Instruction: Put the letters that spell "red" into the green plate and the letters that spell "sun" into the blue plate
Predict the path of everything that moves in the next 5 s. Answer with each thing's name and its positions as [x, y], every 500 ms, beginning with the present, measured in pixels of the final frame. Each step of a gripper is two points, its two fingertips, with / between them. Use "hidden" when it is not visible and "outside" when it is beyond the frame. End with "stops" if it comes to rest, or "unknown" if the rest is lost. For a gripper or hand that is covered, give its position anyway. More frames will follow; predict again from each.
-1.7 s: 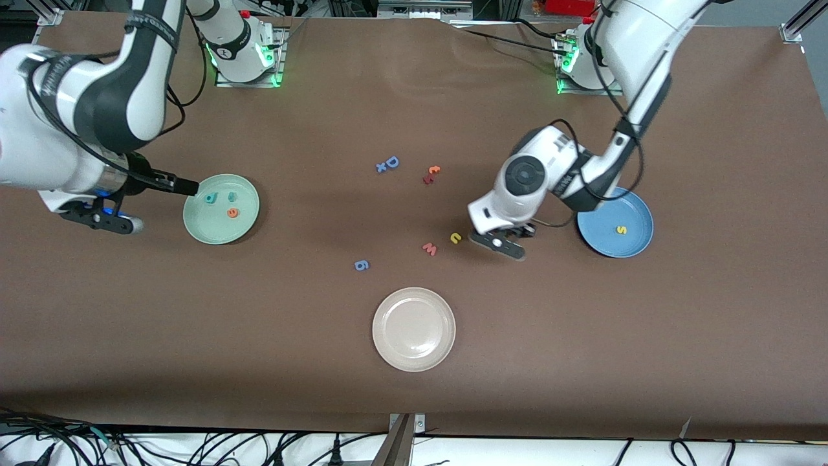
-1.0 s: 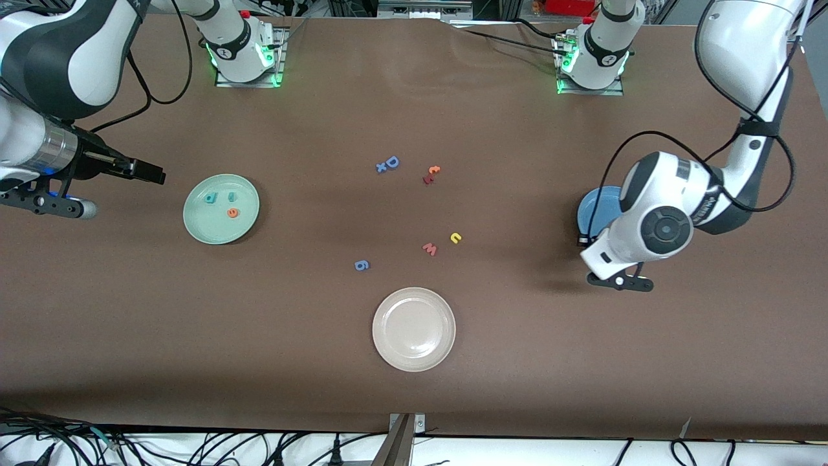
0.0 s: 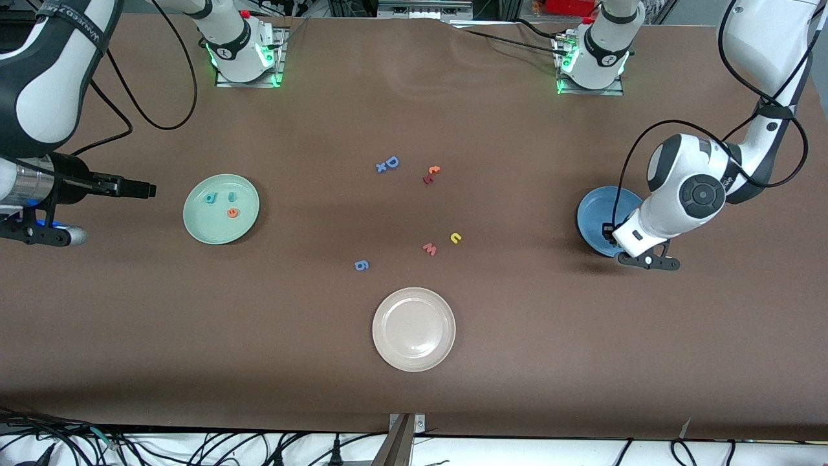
robot's left gripper: [611, 240]/[621, 241] [611, 229]/[621, 230] [604, 226]/[634, 232] [555, 227]/[588, 223] [494, 226]/[523, 213] [452, 229]/[477, 209] [445, 235]/[469, 216] [443, 236]/[467, 217] [443, 237]/[467, 217] [448, 240]/[463, 227] [451, 239]/[459, 231]
robot's right gripper: [110, 183]/[153, 190] [95, 186]/[141, 188] [66, 180]/[113, 180] [69, 179]/[116, 178] [73, 180]/[121, 179] [79, 180]/[126, 179] stops

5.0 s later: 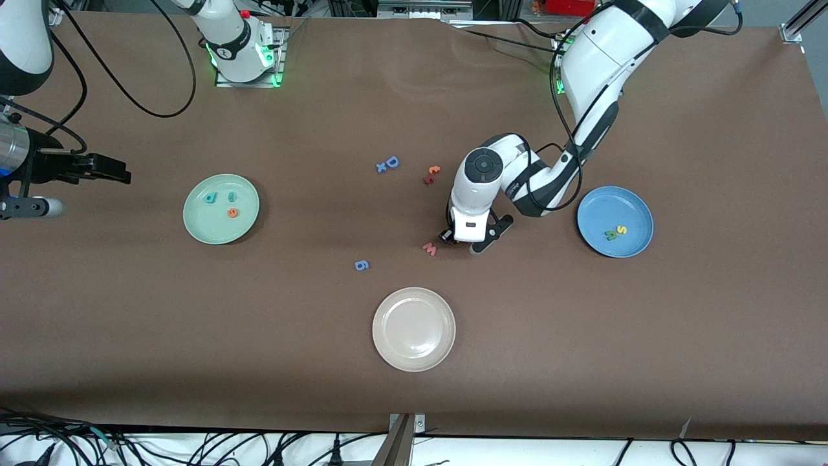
robot's left gripper: [451, 239]/[459, 232] [452, 238]/[458, 233] [454, 239]/[461, 234] [478, 244]/[486, 238] [552, 249]/[561, 245] [605, 239]/[616, 237] [603, 226]/[620, 225] [598, 230]/[636, 227] [618, 232]/[656, 228] [644, 200]/[684, 198] [682, 161]/[729, 160]
robot's right gripper: [81, 179]/[128, 179] [81, 179]/[128, 179] [80, 179]/[126, 179] [69, 176]/[116, 177] [53, 171]/[102, 172] [53, 171]/[101, 173] [61, 173]/[108, 177] [72, 175]/[118, 182] stops

